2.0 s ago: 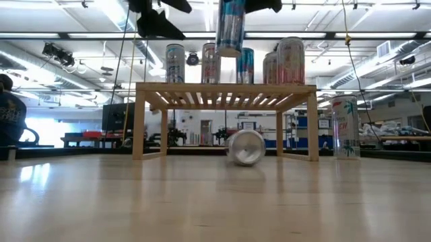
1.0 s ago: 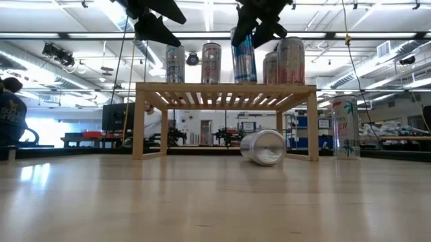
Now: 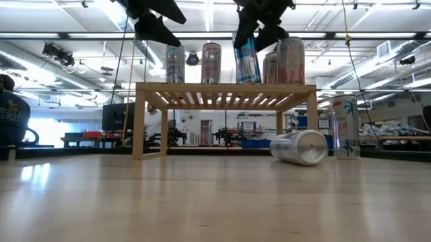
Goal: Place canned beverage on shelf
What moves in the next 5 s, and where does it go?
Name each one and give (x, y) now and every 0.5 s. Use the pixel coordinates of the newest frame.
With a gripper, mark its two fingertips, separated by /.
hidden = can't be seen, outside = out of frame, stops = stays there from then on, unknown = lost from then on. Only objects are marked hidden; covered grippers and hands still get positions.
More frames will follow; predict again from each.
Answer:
white Celsius Arctic Vibe can: (299, 148) (315, 148) stops
robot's right gripper: (236, 47)/(249, 55) (236, 47)/(250, 55) (233, 44)/(247, 54) (234, 45)/(247, 54) (234, 45)/(247, 54) (237, 35)/(251, 46) (238, 30)/(251, 42) (241, 35)/(251, 43) (244, 36)/(256, 45) (240, 32)/(252, 43) (235, 27)/(248, 38)

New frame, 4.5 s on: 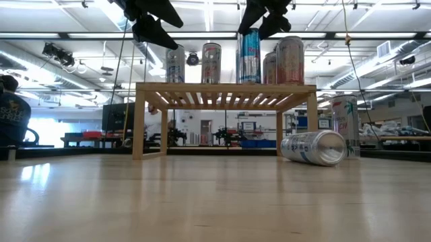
white Celsius Arctic Vibe can: (313, 148) (313, 148) (313, 148) (313, 148) (313, 148) (313, 148) (313, 148) (313, 148) (313, 148) (310, 148) (304, 148)
robot's left gripper: (176, 47)/(181, 27) (176, 47)/(181, 27) (176, 47)/(181, 27) (173, 50)/(179, 31) (168, 55)/(174, 36) (166, 53)/(168, 36) (166, 53)/(168, 36) (168, 51)/(172, 32) (169, 50)/(172, 32) (170, 49)/(173, 30) (173, 46)/(177, 26)
robot's right gripper: (240, 32)/(252, 43) (235, 27)/(248, 38) (229, 3)/(237, 22) outside/(269, 21) (282, 8)/(291, 30) (289, 62)/(312, 74) (295, 92)/(321, 100) (296, 119)/(323, 127) (297, 134)/(325, 143) (296, 161)/(324, 166) (298, 160)/(317, 163)

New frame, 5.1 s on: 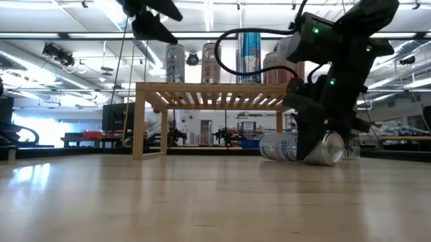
white Celsius Arctic Vibe can: (302, 148) (266, 125) (231, 68) (224, 22) (230, 0) hidden hidden hidden hidden hidden hidden
robot's left gripper: (175, 43)/(180, 22) (181, 37)/(189, 11) (184, 34)/(191, 4) (194, 17)/outside outside outside outside outside outside outside outside
robot's right gripper: (296, 160)/(315, 162) (267, 140)/(280, 148) (220, 65)/(226, 88) (216, 20)/(220, 45) outside/(223, 5) outside outside outside outside outside outside

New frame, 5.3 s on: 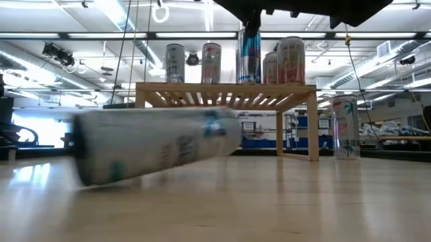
white Celsius Arctic Vibe can: (155, 143) (127, 146) (104, 149) (103, 149) (104, 149) (103, 149) (104, 149) (91, 149) (78, 148) (73, 148) (73, 148)
robot's right gripper: outside outside outside outside/(205, 2) (195, 2)/(172, 39) (169, 91)/(146, 101) (182, 151)/(156, 137) (180, 165)/(161, 152) (164, 144)/(148, 135) (171, 144)/(153, 139) (156, 136)/(142, 133)

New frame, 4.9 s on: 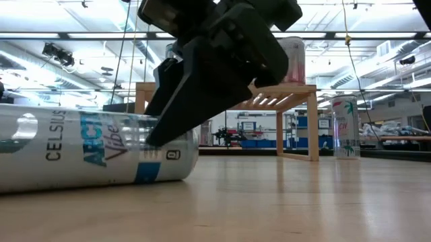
white Celsius Arctic Vibe can: (73, 148) (72, 148) (71, 148) (80, 120) (89, 92) (96, 69) hidden hidden hidden hidden hidden
robot's right gripper: (157, 138)/(143, 133) (159, 138)/(142, 138) (159, 151)/(149, 147) (150, 173)/(145, 166) (155, 134)/(154, 134) (157, 35)/(157, 52) outside outside outside stops

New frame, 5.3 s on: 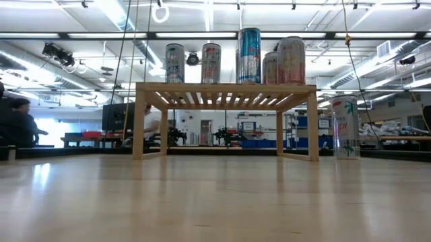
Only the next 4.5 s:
robot's left gripper: outside outside outside outside outside outside outside outside outside (186, 19)/(184, 6)

